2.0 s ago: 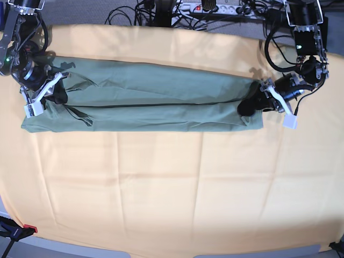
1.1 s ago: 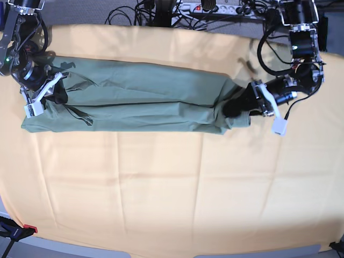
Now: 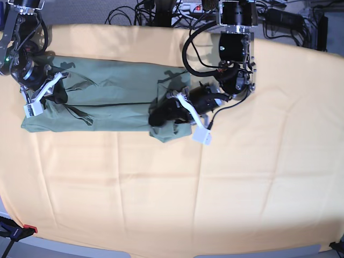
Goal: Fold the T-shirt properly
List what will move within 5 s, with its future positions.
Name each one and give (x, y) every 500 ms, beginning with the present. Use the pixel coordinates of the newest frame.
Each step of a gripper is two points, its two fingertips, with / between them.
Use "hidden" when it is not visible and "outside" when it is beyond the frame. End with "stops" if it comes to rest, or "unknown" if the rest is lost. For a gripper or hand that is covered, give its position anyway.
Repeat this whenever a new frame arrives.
green T-shirt: (106, 97) (105, 97) (105, 97) (105, 97) (105, 97) (105, 97) (105, 97) (96, 96) (103, 98) (116, 99) (133, 100)
robot's left gripper: (155, 126)/(153, 125) (136, 116)/(122, 108) (138, 120)/(138, 120) (167, 115)/(167, 115) (189, 115)/(189, 115) (192, 117)/(191, 117) stops
robot's right gripper: (69, 102)/(68, 103) (68, 103)/(68, 103) (72, 104)/(67, 105) (30, 138)/(18, 138) (38, 104)/(30, 100) (67, 99)/(61, 98) (60, 101)/(59, 101) (43, 108)/(42, 108) (57, 115)/(55, 116) (122, 108)/(119, 110) (166, 103)/(164, 105)

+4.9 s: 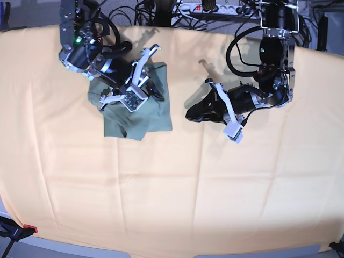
green T-shirt: (132, 100) (137, 100) (137, 100) (137, 100) (137, 100) (137, 100) (141, 100) (144, 99) (146, 97) (147, 94) (147, 94)
robot's left gripper: (190, 118)/(190, 118) (190, 118)/(190, 118) (193, 117)/(193, 117) (195, 118)/(195, 118) (195, 118)/(195, 118) (195, 118)/(195, 117) (194, 118)/(194, 118) (195, 118)/(195, 117) (200, 117)/(200, 116) (207, 124)/(207, 124) (230, 156)/(230, 156)
robot's right gripper: (163, 102)/(161, 104) (201, 94)/(183, 117) (165, 113)/(142, 134) (164, 91)/(146, 115) (166, 90)/(155, 106) (162, 96)/(161, 99) (180, 122)/(178, 125) (225, 127)/(210, 152) (180, 141)/(158, 165) (141, 106)/(118, 127) (167, 69)/(151, 93)

